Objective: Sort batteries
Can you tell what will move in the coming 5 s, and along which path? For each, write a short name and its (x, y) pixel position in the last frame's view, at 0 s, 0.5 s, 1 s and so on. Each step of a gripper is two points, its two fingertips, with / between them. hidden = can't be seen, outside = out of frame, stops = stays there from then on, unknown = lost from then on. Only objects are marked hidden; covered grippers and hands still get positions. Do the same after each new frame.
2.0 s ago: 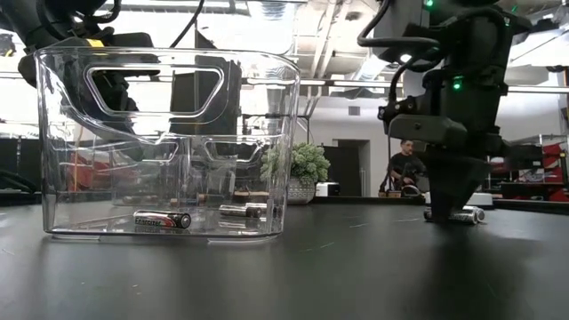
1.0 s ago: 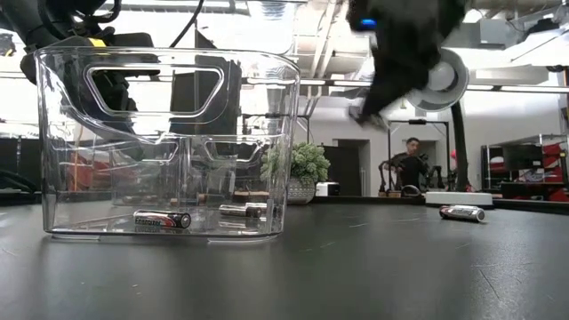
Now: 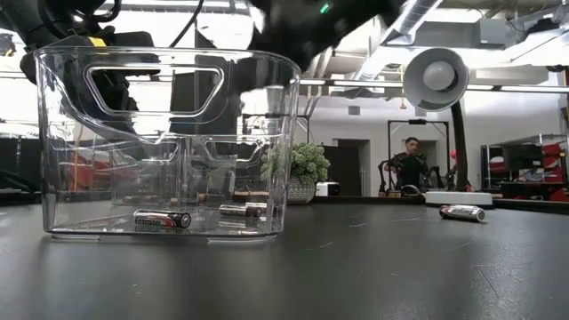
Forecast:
clear plastic bin: (168, 145) (168, 145) (172, 145) (172, 145) (172, 145) (172, 145) (174, 145) (181, 146) stops
silver and black battery: (229, 100) (196, 164) (179, 169) (186, 191) (191, 204) (191, 204) (194, 204) (202, 204) stops
silver and black battery: (162, 220) (162, 220) (172, 218) (170, 218) (169, 218) (166, 218) (167, 219) (173, 219) stops
silver and black battery: (240, 211) (240, 211) (244, 210) (246, 210) (248, 210) (250, 210) (254, 210) (261, 210) stops
left gripper: (145, 148)/(140, 160) (145, 148)/(140, 160) (147, 148)/(141, 160) (147, 148)/(141, 159) (147, 147)/(141, 158) (147, 147)/(141, 157) (147, 145)/(142, 154) (149, 141)/(143, 148) (150, 139)/(144, 146) (154, 139)/(148, 145) (158, 138)/(153, 143)
right gripper: (223, 100)/(229, 101) (187, 165)/(193, 164) (170, 173)/(177, 170) (176, 150)/(184, 148) (179, 128)/(186, 128) (175, 107)/(183, 109) (192, 78)/(200, 82) (240, 37)/(247, 41) (341, 49)/(347, 60) (441, 156)/(446, 156) (458, 219)/(462, 214)

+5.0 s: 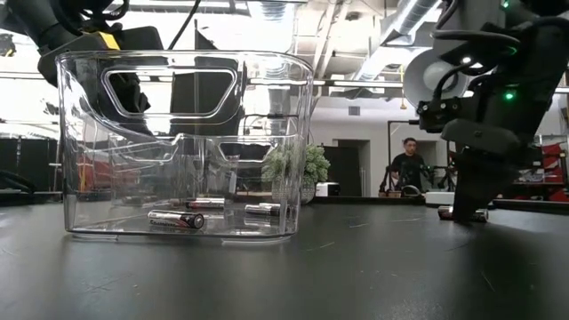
silver and black battery: (463, 214) (446, 214) (372, 140) (310, 135) (250, 142) (208, 155) (196, 177) (192, 199) (190, 206) stops
right gripper: (460, 223)/(463, 218) (445, 222)/(449, 218) (371, 145)/(377, 141) (305, 140)/(312, 137) (241, 147)/(248, 144) (202, 161)/(208, 158) (196, 151)/(203, 150) (197, 100)/(205, 105) (257, 99)/(265, 102) (377, 146)/(384, 145) (449, 196)/(453, 195)

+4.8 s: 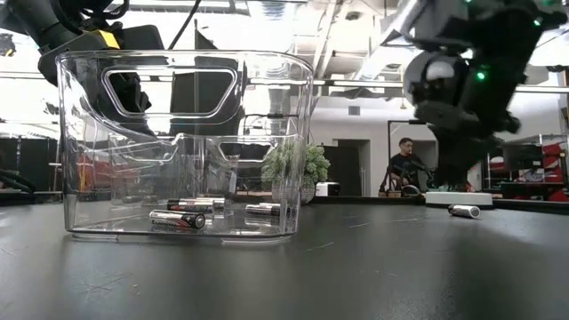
clear plastic bin: (184, 146) (184, 146) (184, 146) (184, 146) (184, 146) (184, 146) (186, 146) (187, 146) (188, 146) (191, 146) (196, 146)
silver and black battery: (205, 204) (205, 204) (205, 204) (205, 204) (205, 204) (205, 204) (207, 204) (208, 204) (208, 204) (213, 204) (220, 204)
silver and black battery: (190, 206) (190, 206) (190, 206) (190, 206) (190, 206) (190, 206) (192, 206) (193, 206) (193, 206) (175, 209) (151, 212)
silver and black battery: (464, 212) (466, 212) (468, 212) (416, 186) (351, 122) (304, 59) (245, 79) (213, 154) (210, 195) hidden hidden
silver and black battery: (265, 210) (265, 210) (265, 210) (265, 210) (265, 210) (265, 210) (267, 210) (268, 210) (268, 210) (272, 210) (279, 210)
left gripper: (158, 138)/(153, 143) (158, 138)/(153, 143) (158, 138)/(153, 143) (158, 138)/(153, 143) (158, 138)/(153, 143) (158, 138)/(153, 143) (160, 138)/(155, 143) (161, 138)/(156, 143) (161, 138)/(156, 143) (162, 118)/(155, 121) (163, 93)/(155, 94)
right gripper: (442, 188)/(449, 188) (457, 205)/(457, 203) (469, 219)/(466, 216) (416, 190)/(419, 187) (349, 121)/(354, 121) (301, 56)/(306, 58) (242, 80)/(248, 81) (212, 158)/(218, 156) (198, 175)/(205, 173) (199, 144)/(206, 144) (202, 103)/(210, 107)

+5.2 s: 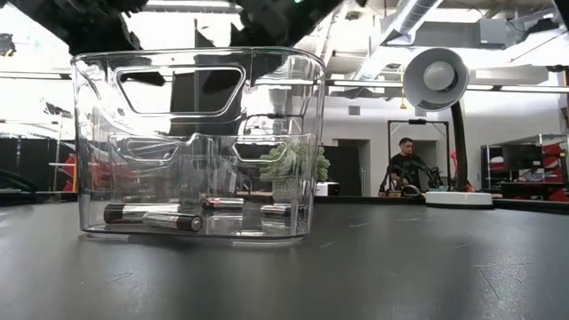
left gripper: (164, 84)/(155, 84) (160, 80)/(151, 81) (157, 76)/(147, 79) (147, 75)/(137, 78) (134, 75)/(125, 78) (130, 76)/(121, 79) stops
right gripper: (204, 87)/(212, 92) (288, 77)/(295, 81) (372, 66)/(378, 69) (413, 67)/(419, 70) (444, 71)/(448, 74) (451, 78)/(455, 80) (452, 85)/(456, 87) stops

